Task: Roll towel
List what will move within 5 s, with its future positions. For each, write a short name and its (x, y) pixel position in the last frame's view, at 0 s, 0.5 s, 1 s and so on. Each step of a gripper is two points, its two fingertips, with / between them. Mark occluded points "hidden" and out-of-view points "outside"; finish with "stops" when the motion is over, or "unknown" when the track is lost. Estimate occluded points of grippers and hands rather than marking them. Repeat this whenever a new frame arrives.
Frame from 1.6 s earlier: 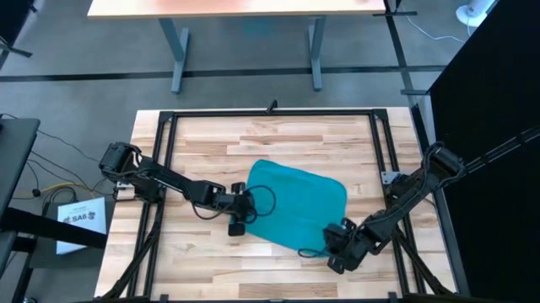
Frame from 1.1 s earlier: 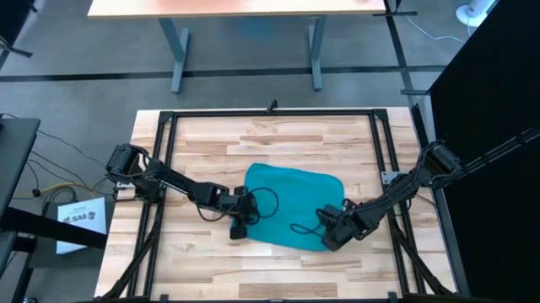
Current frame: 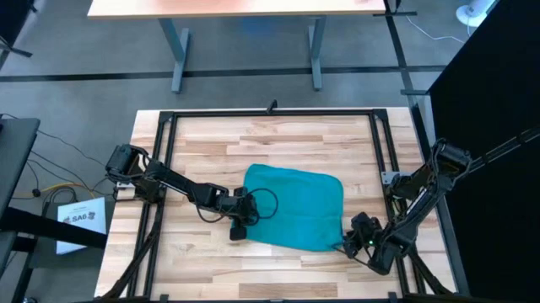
teal towel: (292, 208) (292, 208) (292, 208) (292, 208) (292, 209) (293, 209) (295, 210) (296, 209) (295, 211) (281, 210) (281, 211)
robot's left gripper: (253, 217)/(253, 222) (253, 218)/(252, 222) (253, 217)/(253, 222) (253, 217)/(253, 221) (252, 217)/(252, 221) (256, 222)/(255, 227) (254, 220)/(253, 224) (254, 219)/(254, 224) (254, 220)/(254, 224) (245, 216)/(245, 220) (232, 218)/(232, 222)
robot's right gripper: (343, 238)/(347, 235) (337, 249)/(341, 244) (334, 241)/(338, 236) (336, 245)/(337, 243) (339, 246)/(339, 246) (344, 240)/(344, 240) (350, 244)/(350, 244) (356, 246)/(356, 246) (344, 253)/(346, 251) (336, 248)/(338, 244) (326, 239)/(327, 233)

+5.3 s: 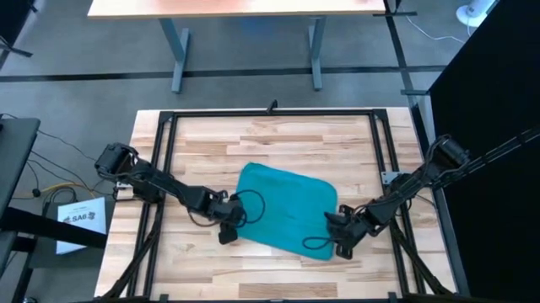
teal towel: (282, 211) (281, 215) (280, 220) (279, 221) (279, 221) (279, 221) (279, 221) (279, 221) (279, 221) (279, 221) (278, 225)
robot's left gripper: (233, 221)/(234, 225) (231, 241)/(232, 245) (231, 249)/(230, 254) (232, 256)/(232, 263) (233, 255)/(232, 262) (237, 249)/(236, 256) (236, 254)/(236, 261) (238, 253)/(238, 260) (239, 255)/(239, 262) (238, 254)/(238, 258) (236, 263)/(236, 263)
robot's right gripper: (332, 240)/(333, 235) (338, 237)/(338, 232) (331, 248)/(331, 242) (333, 270)/(332, 264) (331, 264)/(331, 258) (321, 260)/(321, 254) (329, 260)/(328, 254) (328, 262)/(328, 256) (329, 262)/(328, 256) (329, 262)/(329, 257) (330, 266)/(330, 266)

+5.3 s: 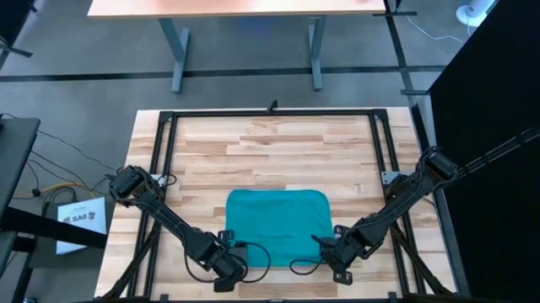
teal towel: (278, 228) (278, 224) (280, 221) (282, 218) stops
robot's left gripper: (234, 264)/(234, 265) (235, 249)/(235, 250) (235, 240)/(235, 240) (238, 232)/(237, 235) (242, 220)/(242, 227) (244, 228)/(244, 236) (245, 244)/(244, 251) (247, 245)/(246, 252) (243, 239)/(242, 246) (245, 239)/(245, 243) (245, 241)/(245, 242)
robot's right gripper: (334, 263)/(334, 263) (333, 251)/(333, 251) (332, 236)/(332, 236) (334, 230)/(335, 228) (337, 230)/(337, 226) (330, 249)/(330, 242) (330, 260)/(330, 245) (330, 252)/(330, 236) (330, 249)/(330, 234) (329, 248)/(329, 236) (330, 247)/(330, 246)

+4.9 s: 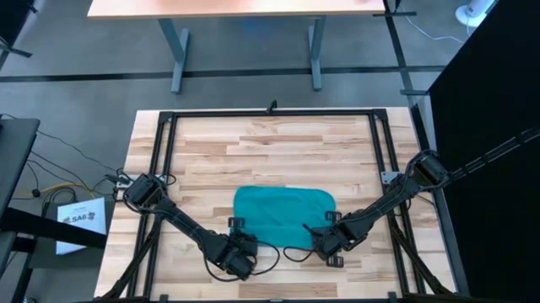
teal towel: (284, 219) (287, 230) (288, 228) (289, 224) (290, 217) (291, 213) (291, 213) (292, 212) (291, 211) (287, 217) (281, 226)
robot's left gripper: (245, 240)/(245, 241) (241, 249)/(241, 250) (243, 242)/(243, 242) (242, 232)/(242, 233) (246, 220)/(246, 221) (246, 206)/(246, 213) (250, 199)/(250, 208) (251, 204)/(250, 212) (253, 200)/(253, 207) (239, 227)/(241, 235) (238, 225)/(238, 233)
robot's right gripper: (329, 245)/(329, 244) (332, 261)/(332, 260) (336, 261)/(337, 260) (334, 240)/(334, 239) (333, 233)/(333, 232) (333, 227)/(336, 220) (331, 227)/(334, 218) (331, 229)/(333, 220) (330, 227)/(332, 218) (330, 231)/(329, 222) (325, 235)/(324, 225)

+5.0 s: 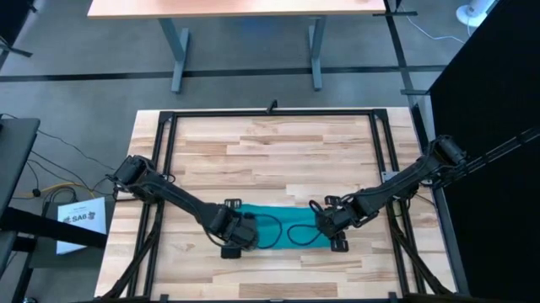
teal towel: (281, 226) (278, 227) (278, 227) (278, 227) (278, 227) (278, 227) (278, 227) (279, 230) (280, 235) (281, 241) (284, 236)
robot's left gripper: (238, 225)/(238, 233) (240, 243)/(239, 253) (236, 252)/(236, 261) (237, 252)/(237, 260) (238, 247)/(238, 256) (242, 245)/(242, 253) (242, 242)/(242, 250) (241, 242)/(242, 246) (237, 250)/(237, 250) (239, 251)/(239, 251) (240, 234)/(240, 234)
robot's right gripper: (325, 235)/(324, 225) (326, 256)/(325, 246) (328, 254)/(326, 244) (323, 250)/(322, 240) (322, 247)/(322, 238) (322, 248)/(322, 238) (319, 250)/(319, 240) (320, 250)/(320, 242) (323, 256)/(323, 255) (326, 267)/(326, 266) (328, 242)/(328, 241)

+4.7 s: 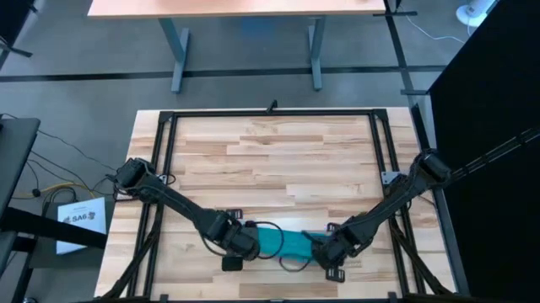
teal towel: (282, 243) (286, 231) (288, 222) (287, 220) (285, 218) (283, 216) (284, 212) (286, 196) (286, 190) stops
robot's left gripper: (240, 243)/(240, 243) (243, 228)/(243, 228) (249, 214)/(249, 214) (242, 202)/(242, 206) (252, 217)/(252, 221) (242, 220)/(241, 224) (243, 215)/(243, 219) (239, 195)/(239, 199) (241, 190)/(242, 194) (245, 182)/(246, 185) (245, 174)/(246, 177)
robot's right gripper: (328, 261)/(328, 260) (329, 238)/(329, 237) (328, 224)/(329, 223) (328, 218)/(329, 214) (313, 227)/(314, 223) (322, 230)/(322, 226) (323, 227)/(324, 223) (320, 205)/(321, 202) (326, 197)/(326, 193) (325, 202)/(325, 198) (324, 201)/(324, 197)

